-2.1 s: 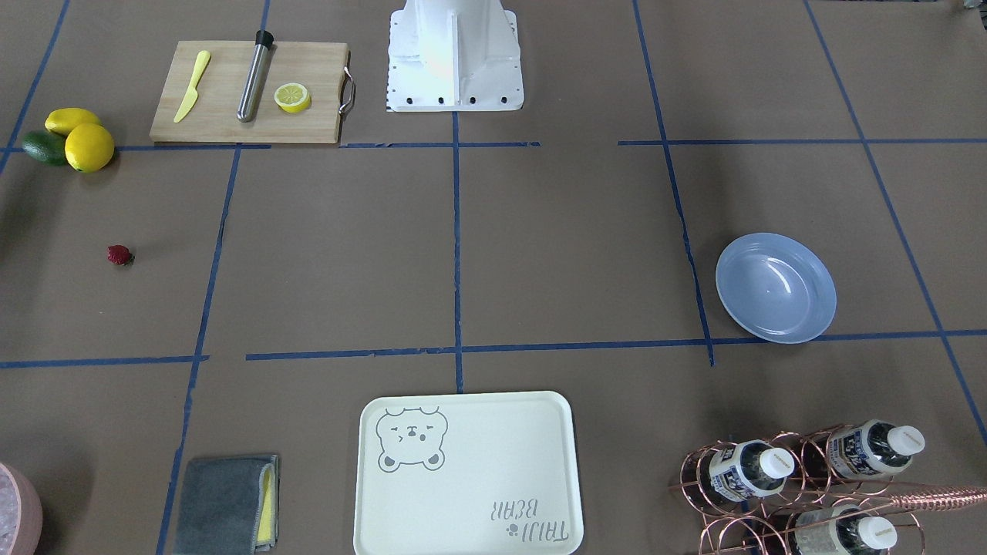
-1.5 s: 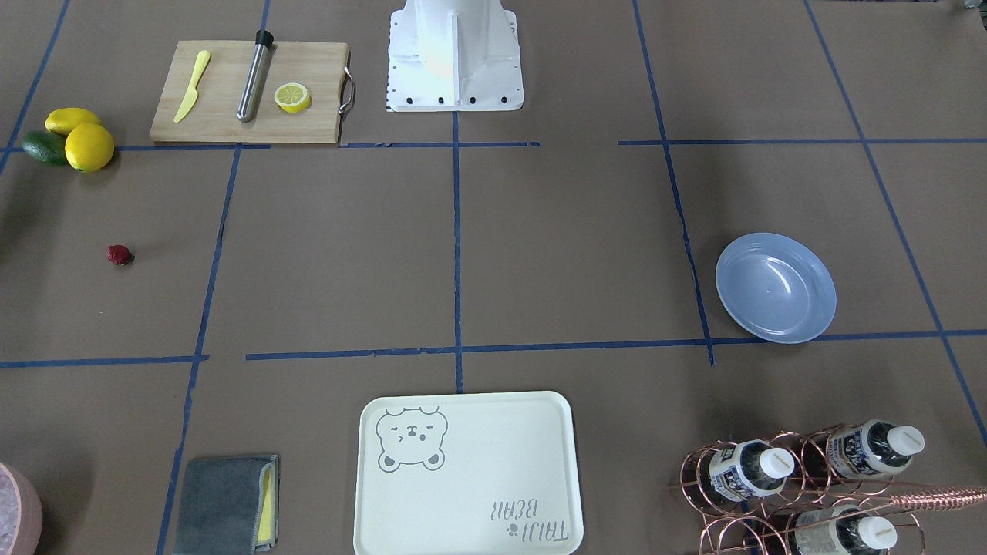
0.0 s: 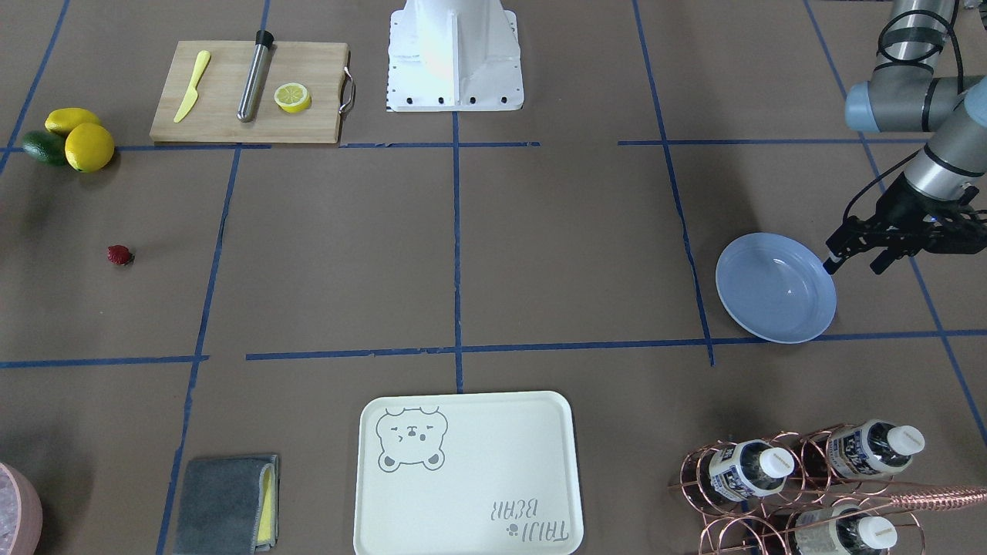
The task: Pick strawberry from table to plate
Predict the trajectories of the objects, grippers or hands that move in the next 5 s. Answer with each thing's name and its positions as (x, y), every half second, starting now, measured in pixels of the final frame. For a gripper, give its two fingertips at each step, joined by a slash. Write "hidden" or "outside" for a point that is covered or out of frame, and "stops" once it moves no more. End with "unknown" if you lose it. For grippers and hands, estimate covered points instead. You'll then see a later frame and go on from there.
light blue plate: (776, 287) (776, 287) (776, 287) (774, 281) (772, 275) (770, 269) (651, 265) (526, 262) (451, 260) stops
robot's left gripper: (872, 272)/(828, 272) (856, 289)/(814, 289) (843, 293)/(813, 293) (827, 294)/(823, 294) (817, 274)/(815, 273) (826, 268)/(823, 268) (670, 276)/(668, 276) (535, 259)/(533, 259) (507, 247)/(505, 247) (509, 239)/(503, 239) (540, 230)/(493, 225)
robot's right gripper: outside outside outside outside outside outside outside (59, 266)/(3, 270) (91, 256)/(37, 259) (99, 252)/(46, 255) (126, 252)/(72, 254)

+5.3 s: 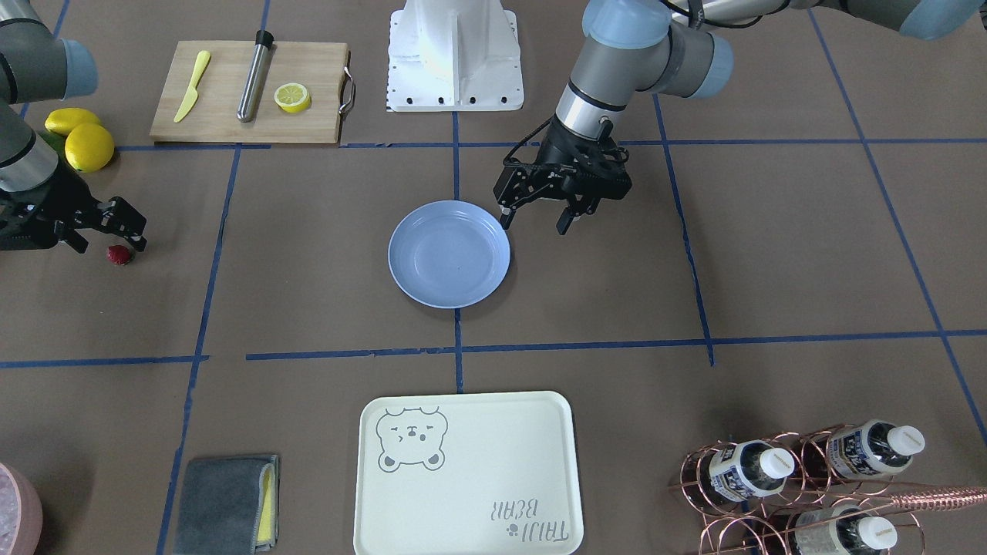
small red strawberry: (119, 254) (119, 254) (119, 254) (119, 251) (124, 243) (185, 226) (287, 224) (411, 230) (450, 238) (451, 249) (452, 255)
robot's left gripper: (558, 231)/(507, 225) (575, 234)/(522, 229) (582, 235)/(530, 230) (589, 236)/(537, 231) (596, 239)/(544, 234) (680, 259)/(622, 254) (835, 271)/(769, 263) (980, 265)/(905, 252) outside/(937, 252) stops
robot's right gripper: (141, 249)/(86, 250) (142, 248)/(87, 249) (139, 254)/(90, 255) (133, 257)/(108, 258) (134, 246)/(115, 248) (167, 227)/(146, 229) (347, 216)/(326, 218) (448, 229)/(429, 229) (467, 245)/(449, 246) (466, 255)/(448, 255) (476, 255)/(434, 256)

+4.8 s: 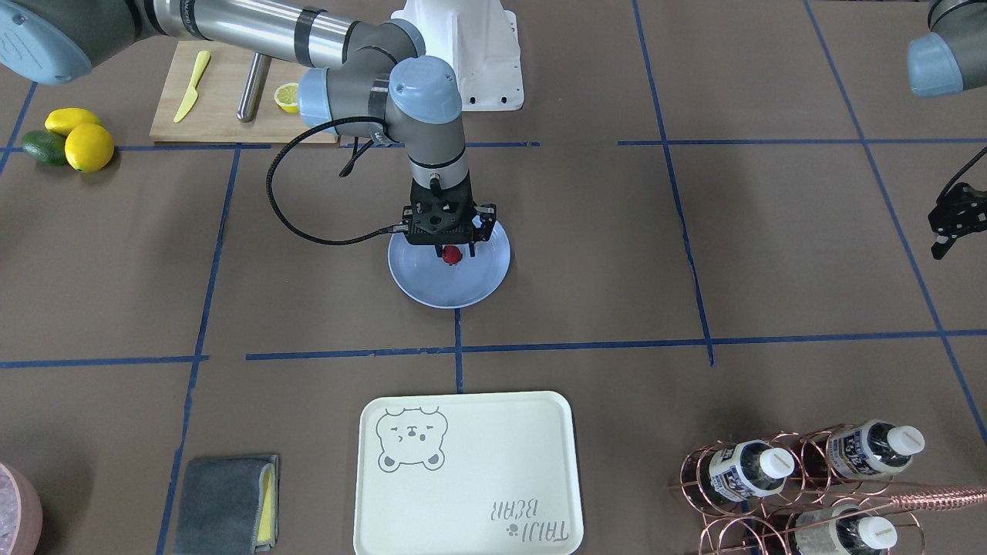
robot's left gripper: outside/(939, 255) outside/(941, 256) outside/(984, 254) outside outside outside outside outside stops
robot's right gripper: (468, 256)/(444, 256) (474, 257)/(419, 257) (371, 251)/(304, 253) (98, 256)/(17, 273) outside outside outside outside stops

